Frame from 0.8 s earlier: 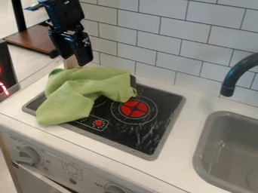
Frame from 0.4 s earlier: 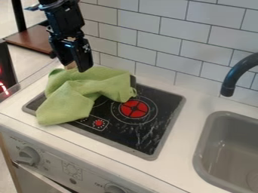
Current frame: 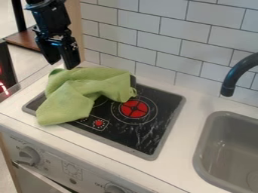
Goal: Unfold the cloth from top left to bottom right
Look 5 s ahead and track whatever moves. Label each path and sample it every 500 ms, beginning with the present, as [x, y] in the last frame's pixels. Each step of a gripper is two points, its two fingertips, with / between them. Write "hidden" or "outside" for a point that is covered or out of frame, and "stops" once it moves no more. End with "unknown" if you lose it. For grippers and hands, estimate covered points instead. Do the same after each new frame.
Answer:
green cloth: [82, 93] [82, 93] [82, 93] [83, 93] [85, 94] [86, 94] [87, 94] [93, 96] [98, 98] [102, 102] [103, 103]
black robot gripper: [54, 62]/[72, 68] [44, 70]/[62, 76] [34, 77]/[53, 84] [39, 85]/[57, 91] [44, 91]/[59, 97] [49, 96]/[59, 100] [54, 101]/[60, 103] [78, 104]/[83, 106] [102, 108]/[106, 109] [118, 123]/[123, 125] [121, 126]/[127, 128]

